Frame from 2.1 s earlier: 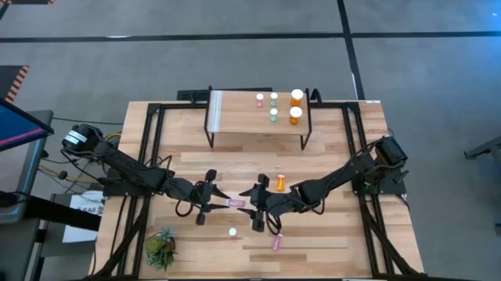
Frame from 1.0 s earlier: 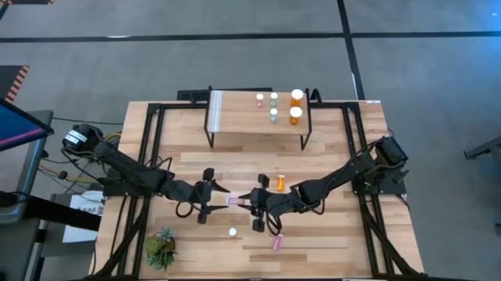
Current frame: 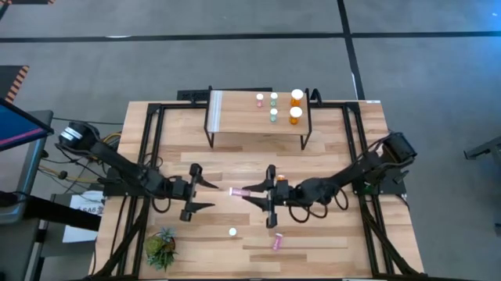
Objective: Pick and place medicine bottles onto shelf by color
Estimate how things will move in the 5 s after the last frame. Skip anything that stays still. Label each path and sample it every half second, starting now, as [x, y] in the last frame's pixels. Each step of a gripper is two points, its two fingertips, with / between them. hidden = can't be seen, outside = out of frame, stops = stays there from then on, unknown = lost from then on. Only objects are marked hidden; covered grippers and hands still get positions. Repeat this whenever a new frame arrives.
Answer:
pink medicine bottle: [240, 192] [240, 204] stops
robot's left gripper: [219, 189]/[216, 204] [239, 189]/[234, 207] [246, 189]/[243, 210] [247, 190]/[244, 207] stops

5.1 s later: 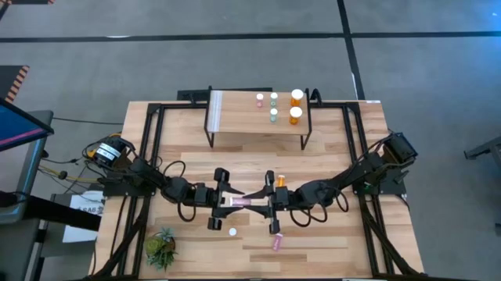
robot's left gripper: [245, 193]/[244, 206] [243, 198]/[243, 206] [243, 198]/[242, 206] [246, 201]/[246, 207] [248, 193]/[248, 199] [247, 195]/[247, 201] [247, 196]/[247, 202] [248, 199]/[248, 204] [248, 199]/[248, 205] [248, 196]/[247, 206] [232, 178]/[234, 191]
robot's right gripper: [243, 208]/[243, 200] [243, 208]/[243, 200] [243, 211]/[243, 201] [248, 209]/[248, 196] [256, 204]/[257, 192] [245, 202]/[246, 190] [245, 203]/[246, 191] [245, 202]/[246, 192] [246, 201]/[246, 194] [246, 200]/[246, 193] [247, 185]/[248, 178]

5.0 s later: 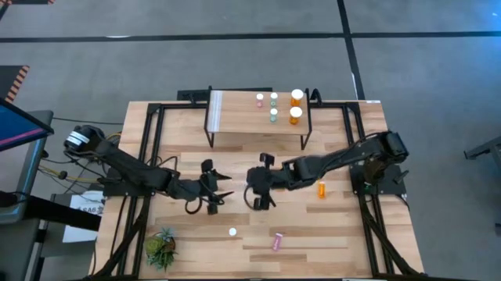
pink medicine bottle: hidden [258, 133] [264, 110] [264, 112] [261, 113] [260, 113] [260, 110] [262, 108] [261, 109] stops
robot's left gripper: [232, 178]/[234, 191] [222, 173]/[225, 185] stops
robot's right gripper: [247, 185]/[248, 178] [251, 136]/[254, 130] [259, 113]/[263, 108] [260, 117]/[264, 112] [257, 116]/[261, 111] [257, 115]/[260, 110] [257, 111]/[260, 106] [261, 109]/[264, 104] [260, 111]/[263, 106] [257, 113]/[260, 108] [258, 115]/[262, 110]

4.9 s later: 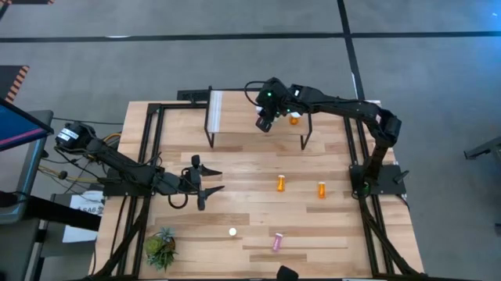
robot's right gripper: [258, 115]/[262, 109] [258, 116]/[262, 108] [258, 112]/[264, 102] [271, 117]/[277, 106] [280, 115]/[286, 105] [275, 119]/[281, 109] [275, 114]/[281, 105] [274, 114]/[281, 105] [273, 118]/[279, 109] stops

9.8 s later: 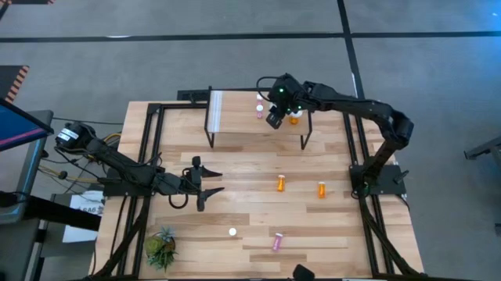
robot's right gripper: [269, 112]/[273, 106] [270, 115]/[274, 110] [267, 111]/[271, 106] [271, 113]/[274, 107] [271, 113]/[274, 108] [267, 111]/[271, 106] [266, 113]/[270, 107] [265, 114]/[271, 105] [274, 109]/[280, 100] [284, 174]/[287, 160] [286, 209]/[291, 197]

